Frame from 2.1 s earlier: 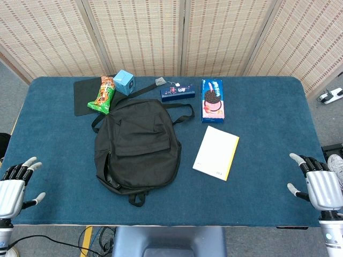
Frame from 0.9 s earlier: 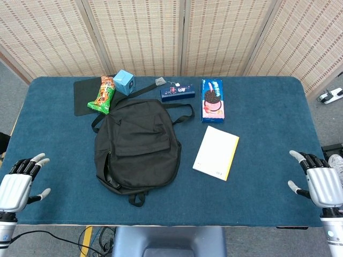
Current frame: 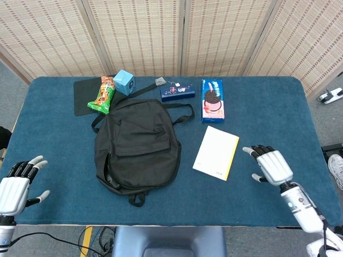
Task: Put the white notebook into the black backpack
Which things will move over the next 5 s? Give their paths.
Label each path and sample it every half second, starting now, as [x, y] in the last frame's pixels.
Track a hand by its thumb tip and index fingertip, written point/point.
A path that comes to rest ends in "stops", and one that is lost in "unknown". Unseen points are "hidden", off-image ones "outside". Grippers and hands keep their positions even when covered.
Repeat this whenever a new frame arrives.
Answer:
white notebook: [216, 153] [216, 153] [216, 153] [216, 153] [214, 151] [211, 147] [207, 140] [207, 138] [207, 138] [209, 137] [224, 131]
left hand: [49, 192]/[47, 162] [47, 193]/[44, 163] [47, 193]/[44, 164] [47, 194]/[44, 165] [47, 194]/[44, 165] [47, 194]/[44, 165] [49, 193]/[47, 164] [50, 192]/[47, 163] [51, 190]/[49, 162] [61, 183]/[64, 155] [87, 174]/[97, 149]
right hand: [253, 175]/[243, 149] [238, 178]/[226, 156] [228, 178]/[217, 157] [226, 177]/[214, 157] [223, 173]/[212, 156] [218, 168]/[211, 154] [210, 159]/[202, 145] [205, 154]/[198, 142] [208, 154]/[203, 145] [215, 153]/[211, 145] [231, 147]/[226, 137]

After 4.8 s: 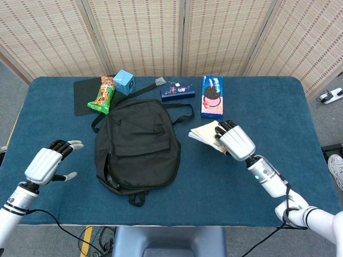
white notebook: [213, 137] [241, 122] [243, 127] [244, 128] [247, 129] [247, 129] [237, 134] [208, 153] [178, 170] [159, 174] [146, 171]
left hand: [76, 173]/[83, 146] [104, 176]/[120, 153] [111, 183]/[128, 160] [120, 182]/[135, 161] [126, 176]/[138, 158] [128, 168]/[135, 158] [127, 154]/[129, 148] [123, 136]/[122, 129] [121, 127]/[118, 118] [120, 125]/[118, 115] [118, 125]/[116, 115]
right hand: [221, 150]/[217, 142] [244, 142]/[238, 130] [248, 146]/[242, 134] [249, 147]/[242, 135] [252, 149]/[246, 137] [253, 150]/[247, 137] [246, 155]/[239, 144] [220, 173]/[214, 169] [188, 185]/[183, 186] [165, 184]/[159, 186] [150, 178]/[145, 181]

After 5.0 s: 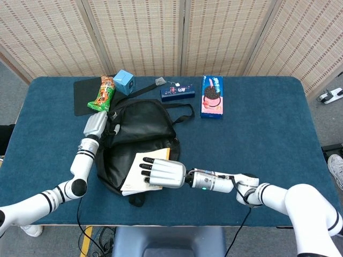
white notebook: [146, 171] [145, 165] [148, 158] [152, 155] [155, 152] stops
left hand: [118, 125]/[116, 115] [116, 126]/[113, 115] [112, 125]/[108, 115] [113, 125]/[109, 115] [113, 126]/[109, 115] [113, 126]/[109, 115] [111, 125]/[107, 115] [110, 126]/[106, 116] [112, 130]/[108, 119] [114, 135]/[113, 121] [109, 140]/[108, 122]
right hand: [150, 178]/[145, 181] [147, 172]/[143, 176] [152, 165]/[148, 168] [155, 158]/[152, 162] [156, 155]/[152, 156] [151, 156]/[143, 152] [147, 158]/[137, 153] [148, 157]/[136, 149] [160, 159]/[147, 152] [187, 150]/[172, 138] [220, 145]/[200, 122]

